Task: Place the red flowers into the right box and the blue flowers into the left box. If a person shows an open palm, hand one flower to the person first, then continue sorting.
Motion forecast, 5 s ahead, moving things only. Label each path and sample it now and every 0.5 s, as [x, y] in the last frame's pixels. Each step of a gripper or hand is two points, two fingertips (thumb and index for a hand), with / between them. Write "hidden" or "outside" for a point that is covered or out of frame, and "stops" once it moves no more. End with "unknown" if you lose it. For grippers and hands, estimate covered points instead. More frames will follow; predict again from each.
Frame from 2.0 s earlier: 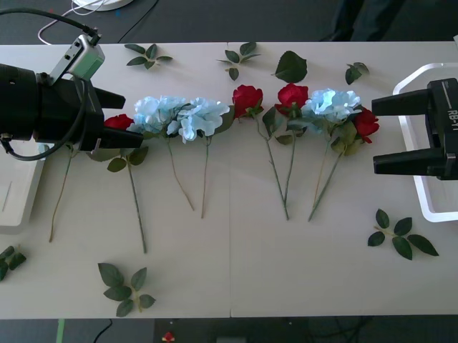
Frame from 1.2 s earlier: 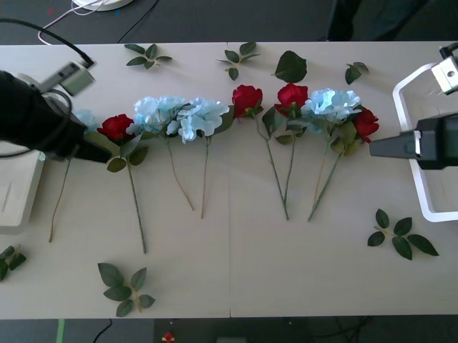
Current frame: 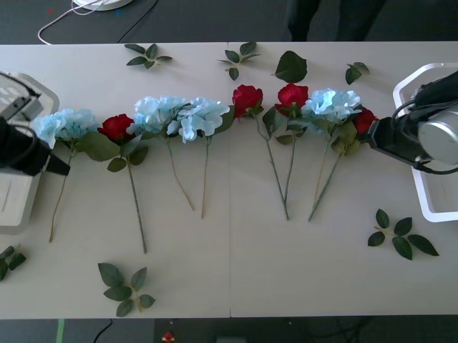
blue hydrangea: [327, 137] [327, 137] [327, 137] [327, 138] [327, 139] [336, 139] [347, 140] [354, 141] stops
red rose: [345, 154] [345, 154] [345, 154] [346, 158] [346, 160] hidden hidden hidden hidden [455, 109] [455, 107]
cream plastic basket: [11, 150] [11, 150] [15, 144] [18, 139] [18, 136] [18, 136] [18, 136] [18, 136] [17, 137] [14, 142] [11, 145]
robot's left gripper: [65, 171]/[27, 166] [58, 183]/[20, 181] [72, 185]/[37, 182] [84, 175]/[49, 171] [83, 171]/[48, 166] [81, 166]/[45, 161] [95, 168]/[60, 164] [102, 173]/[68, 168] [95, 179]/[62, 174] [90, 183]/[56, 175] [77, 183]/[43, 175]
robot's right gripper: [364, 138]/[402, 154] [341, 143]/[376, 156] [328, 143]/[362, 154] [341, 149]/[348, 151] [344, 151]/[345, 151] [360, 132]/[360, 132] [443, 103]/[444, 103] outside outside outside [422, 120]/outside

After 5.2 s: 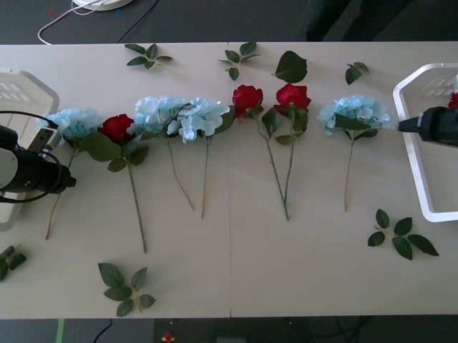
blue hydrangea: [71, 161] [71, 161] [71, 161] [78, 147] [65, 104] hidden hidden hidden hidden [2, 127] [2, 127]
blue hydrangea: [354, 141] [354, 141] [354, 141] [348, 140] [343, 139] [343, 124] [328, 99] [283, 85] [233, 83] [224, 71] [266, 37]
human hand: outside outside outside outside outside outside outside outside outside [217, 15]/[229, 40] [258, 24]/[262, 51]
robot's left gripper: [73, 182]/[47, 176] [74, 182]/[65, 180] [73, 185]/[65, 183] [69, 179]/[69, 179] [68, 128]/[68, 128] outside outside outside outside outside outside
robot's right gripper: [403, 126]/[439, 134] [365, 140]/[400, 147] [325, 140]/[359, 147] [327, 139]/[354, 143] [341, 141]/[341, 141] [339, 131]/[339, 131] [327, 101]/[327, 101] [261, 99]/[262, 99] [219, 102]/[219, 101] [203, 111]/[204, 111] [255, 19]/[255, 19]

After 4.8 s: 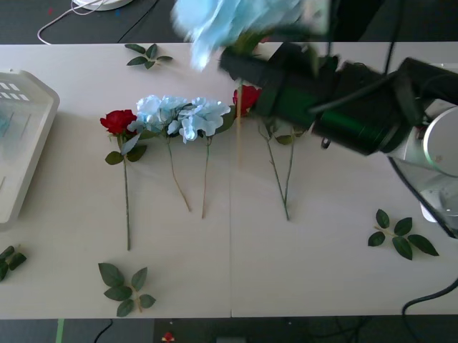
blue hydrangea: [240, 46] [305, 23] [331, 12] [329, 10] [320, 9] hidden hidden hidden hidden hidden hidden
human hand: [240, 25]/[250, 49] [284, 23]/[280, 56] [337, 24]/[330, 47] [343, 21]/[337, 41] [332, 14]/[328, 34] outside outside outside outside outside outside
robot's left gripper: outside outside outside outside outside outside outside [14, 111]/outside [116, 150]/[85, 156] [140, 165]/[107, 165] [142, 174]/[110, 170]
robot's right gripper: [218, 58]/[218, 58] outside outside outside outside [308, 30]/[333, 36] [317, 102]/[346, 110] [294, 105]/[327, 116] [291, 120]/[325, 127] [274, 128]/[307, 137] [285, 128]/[297, 131]

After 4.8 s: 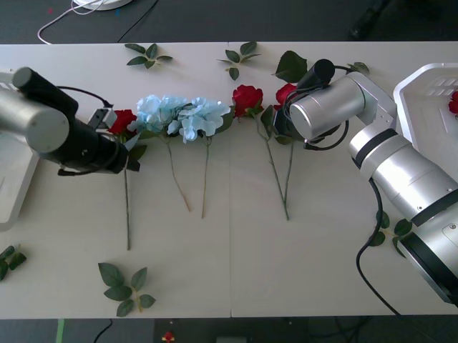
red rose: [125, 167] [126, 167] [126, 144] [125, 120] [117, 82] [130, 35] [184, 23] [223, 35] [258, 41] [272, 43] [272, 43]
blue hydrangea: [165, 141] [165, 141] [165, 132] [165, 122] [163, 115] stops
red rose: [292, 140] [292, 141] [355, 116] [418, 90] [456, 75] hidden [454, 116] [454, 116] [454, 116] hidden hidden
human hand: outside outside outside outside outside outside [319, 9]/[328, 13] [283, 32]/[298, 37] [270, 41]/[287, 46] [274, 43]/[291, 49] [278, 46]/[294, 53]
robot's left gripper: [137, 168]/[104, 166] [152, 170]/[120, 165] [140, 160]/[125, 158] [135, 153]/[135, 153] [115, 63]/[115, 63] outside outside outside outside outside outside
robot's right gripper: [277, 127]/[301, 133] [292, 130]/[292, 130] [301, 124]/[301, 124] [396, 83]/[396, 83] outside outside outside [449, 91]/outside [398, 90]/[429, 80] [337, 107]/[350, 71] [280, 134]/[290, 98]

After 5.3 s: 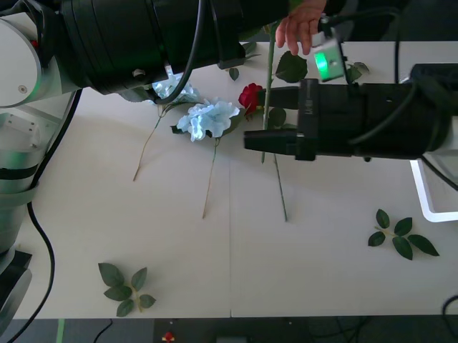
red rose: [272, 43] [272, 44] [273, 50] [280, 50] [321, 48] [361, 46] [394, 44] hidden hidden hidden hidden
human hand: [279, 46]/[294, 54] [276, 45]/[287, 56] [271, 35]/[273, 57] [281, 36]/[281, 59] [319, 35]/[314, 60] [356, 35]/[347, 61] [389, 34]/[378, 60] [395, 31]/[393, 46] [375, 12]/[377, 27] outside outside
robot's left gripper: outside outside outside [296, 5]/outside [302, 8]/outside [302, 8]/outside [302, 8]/outside [302, 8]/outside [302, 8]/outside [305, 15]/outside [226, 35]/[197, 20]
robot's right gripper: [242, 134]/[253, 96] [230, 124]/[235, 104] [230, 113]/[230, 112] [230, 113]/[230, 112] [249, 77]/[249, 76] [352, 2]/[353, 2] outside outside outside [333, 43]/[361, 28] [313, 93]/[342, 87]

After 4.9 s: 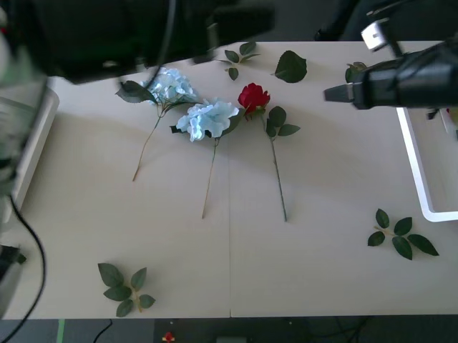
blue hydrangea: [160, 113] [160, 113] [160, 113] [160, 113] [160, 113] [160, 113] [160, 113] [146, 102] [112, 76] [77, 50] hidden
red rose: [270, 139] [270, 139] [270, 139] [269, 140] [266, 141] [279, 133] [316, 112] [338, 100] hidden hidden [455, 107]
robot's left gripper: [266, 13]/outside [135, 84]/[100, 75] [152, 123]/[116, 122] [150, 130]/[114, 124] [153, 132]/[120, 127] [177, 128]/[145, 122] [171, 131]/[140, 123] [159, 127]/[154, 125] [150, 124]/[150, 124] [75, 77]/[75, 77] outside
robot's right gripper: [326, 93]/[353, 81] [258, 104]/[293, 103] [250, 126]/[286, 121] [250, 135]/[284, 130] [253, 139]/[273, 134] [261, 135]/[261, 135] [280, 116]/[280, 116] [383, 74]/[384, 73] outside outside outside

